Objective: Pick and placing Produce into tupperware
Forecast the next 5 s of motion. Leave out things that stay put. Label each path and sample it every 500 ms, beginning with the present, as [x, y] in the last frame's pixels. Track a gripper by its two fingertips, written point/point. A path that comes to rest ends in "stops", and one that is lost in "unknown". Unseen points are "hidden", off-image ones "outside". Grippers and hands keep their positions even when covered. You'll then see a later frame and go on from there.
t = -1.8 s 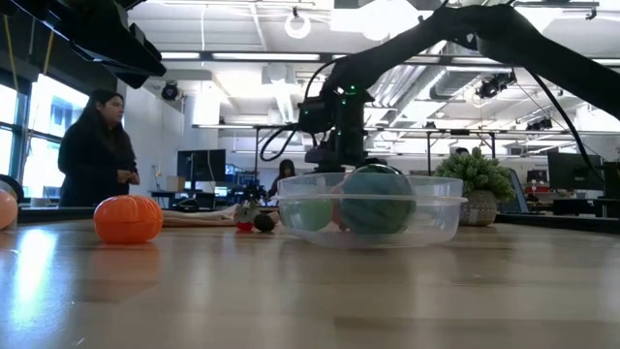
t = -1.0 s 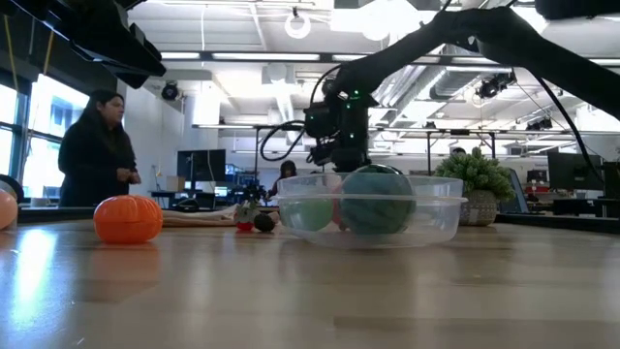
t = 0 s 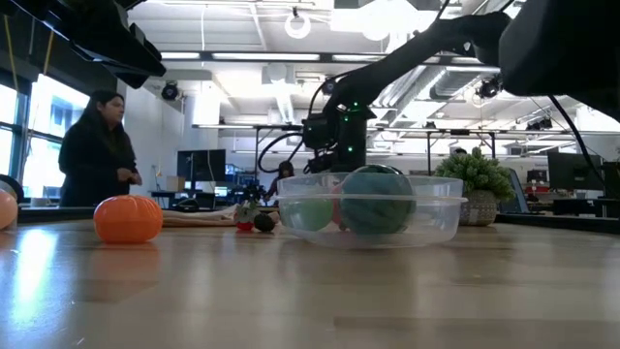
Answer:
small pink toy produce: hidden hidden hidden hidden hidden [355, 104] [382, 127] [412, 169] [416, 190] [413, 214] [414, 219]
robot's right gripper: [345, 220]/[348, 220] [343, 220]/[346, 220] [343, 220]/[345, 220] [343, 220]/[345, 220] [347, 208]/[350, 209] [333, 128]/[336, 132] [378, 134]/[382, 138] [407, 190]/[409, 192] [404, 204]/[406, 206] [400, 203]/[405, 206] [375, 134]/[384, 138]

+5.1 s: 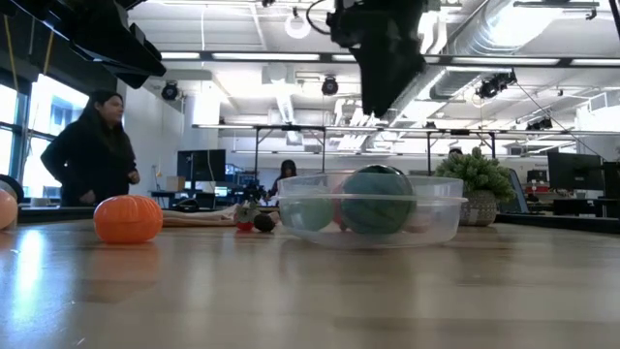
robot's right gripper: [367, 118]/[377, 121] [359, 162]/[371, 163] [356, 194]/[369, 196] [368, 205]/[377, 205] [361, 217]/[369, 216] [359, 218]/[367, 217] [361, 224]/[366, 222] [357, 224]/[363, 222] [359, 227]/[362, 226] [360, 227]/[362, 227] [357, 223]/[360, 222]

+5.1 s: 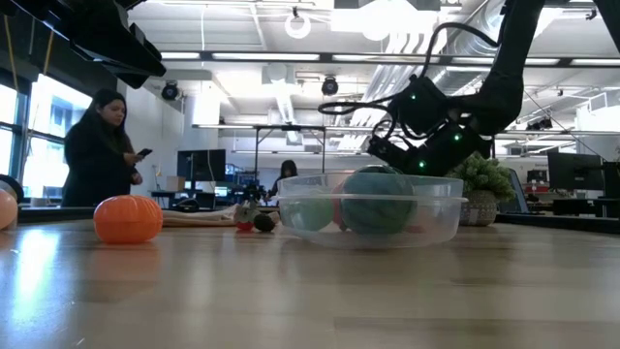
robot's right gripper: [355, 220]/[358, 220] [341, 187]/[343, 187] [365, 94]/[365, 98] [385, 128]/[384, 132] [391, 177]/[392, 182] [389, 176]/[390, 181] [379, 181]/[384, 185] [356, 117]/[360, 128] [379, 150]/[381, 155] [388, 199]/[389, 202] [364, 222]/[364, 223]

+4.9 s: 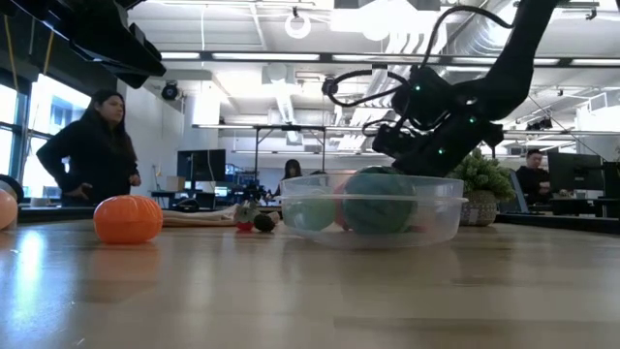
clear plastic container: [372, 209] [363, 209] [354, 209] [340, 210] [334, 210] stops
striped toy watermelon: [379, 201] [363, 200] [355, 200] [348, 200] [334, 199] stops
green toy lime: [312, 208] [301, 209] [293, 210] [280, 210] [272, 210] stops
large red toy fruit: [357, 204] [349, 204] hidden [328, 205] hidden hidden hidden hidden hidden hidden hidden
small pink toy produce: [416, 219] [410, 220] [402, 220] [392, 220] stops
red toy strawberry: hidden hidden hidden hidden hidden hidden hidden hidden hidden [374, 98] [370, 159]
robot's right gripper: [365, 222]/[365, 222] [359, 218]/[359, 220] [356, 216]/[360, 216] [345, 225]/[348, 224] [342, 227]/[345, 225] [342, 226]/[344, 225] [340, 224]/[342, 222] [337, 210]/[339, 208] [338, 136]/[339, 138] [377, 96]/[374, 103] [375, 163]/[371, 167]

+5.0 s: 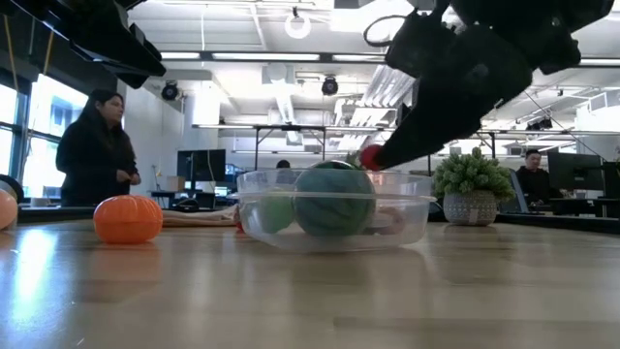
striped toy watermelon: [334, 199] [334, 199] [334, 199] [340, 198] [350, 197] [356, 196] [347, 198] [343, 199] [342, 199] [337, 199] [334, 199]
red toy strawberry: [370, 159] [376, 172] [379, 175] [384, 187] [390, 205] [396, 220] [402, 223] stops
robot's right gripper: [375, 163]/[371, 167] [380, 179]/[375, 183] [380, 179]/[375, 183] [387, 188]/[381, 191] [391, 195]/[384, 196] [390, 193]/[383, 195] [384, 185]/[374, 187] [405, 133]/[401, 135] [450, 166]/[450, 168] [439, 193]/[440, 194] [409, 207]/[410, 209]

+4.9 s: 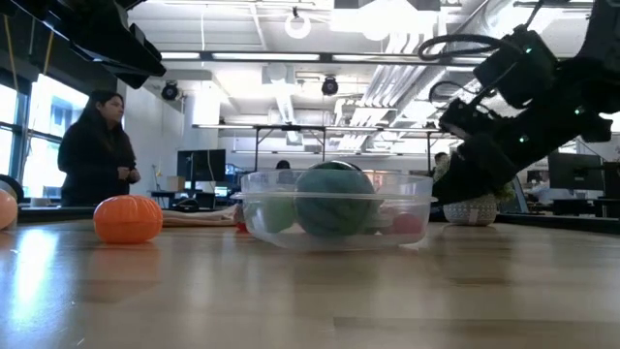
robot's right gripper: [414, 205]/[415, 206] [385, 234]/[386, 231] [374, 226]/[378, 224] [375, 228]/[379, 227] [369, 233]/[374, 231] [372, 238]/[377, 237] [377, 243]/[382, 244] [381, 248]/[384, 248] [382, 250]/[385, 249] [390, 241]/[392, 241] [389, 239]/[391, 238]

